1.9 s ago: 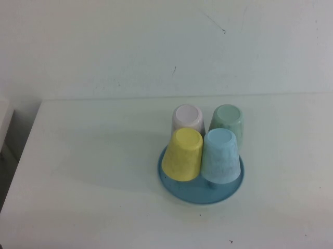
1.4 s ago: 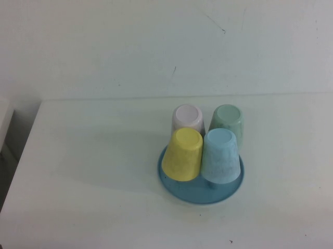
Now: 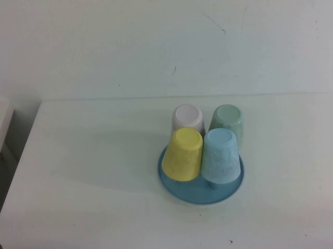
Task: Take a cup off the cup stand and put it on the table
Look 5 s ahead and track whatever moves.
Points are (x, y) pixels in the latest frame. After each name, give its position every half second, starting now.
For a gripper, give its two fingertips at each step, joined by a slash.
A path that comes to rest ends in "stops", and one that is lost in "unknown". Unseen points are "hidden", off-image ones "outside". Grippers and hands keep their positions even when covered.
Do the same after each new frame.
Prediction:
yellow cup: (183, 155) (183, 155) (183, 155) (183, 155) (183, 155) (183, 155) (183, 155) (183, 155) (182, 156) (183, 150) (186, 132)
robot's left gripper: outside outside outside outside outside (47, 187)/(47, 187) (128, 129)/(128, 129) (176, 126)/(193, 141) (175, 137)/(200, 157) (177, 136)/(198, 153) (173, 113)/(197, 131)

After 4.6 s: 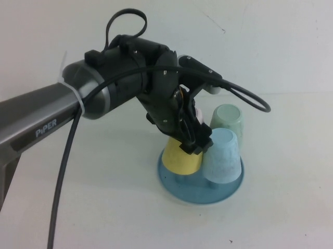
yellow cup: (184, 148) (186, 128) (269, 94) hidden hidden hidden hidden (326, 132) (319, 163) (308, 182) (302, 182)
robot's left gripper: (178, 131)/(199, 148) (176, 106)/(200, 123) (244, 78)/(278, 86) outside outside outside (298, 61)/(302, 62) (165, 79)/(165, 79) (102, 195)/(102, 195) (110, 195)/(110, 195) (105, 190)/(105, 190)
robot's right gripper: outside outside outside outside outside outside outside outside (326, 181)/(327, 180) (297, 195)/(298, 194) (290, 188)/(300, 181)

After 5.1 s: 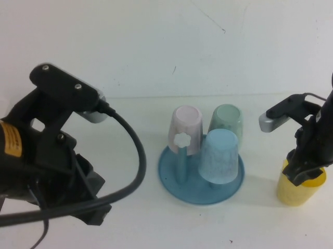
robot's left gripper: (98, 186)/(98, 186) (68, 158)/(68, 158) (69, 190)/(69, 190) (71, 201)/(71, 201) (71, 203)/(71, 203) (23, 206)/(23, 206) outside outside outside stops
robot's right gripper: (292, 182)/(301, 174) (332, 128)/(332, 127) outside outside outside outside outside outside stops

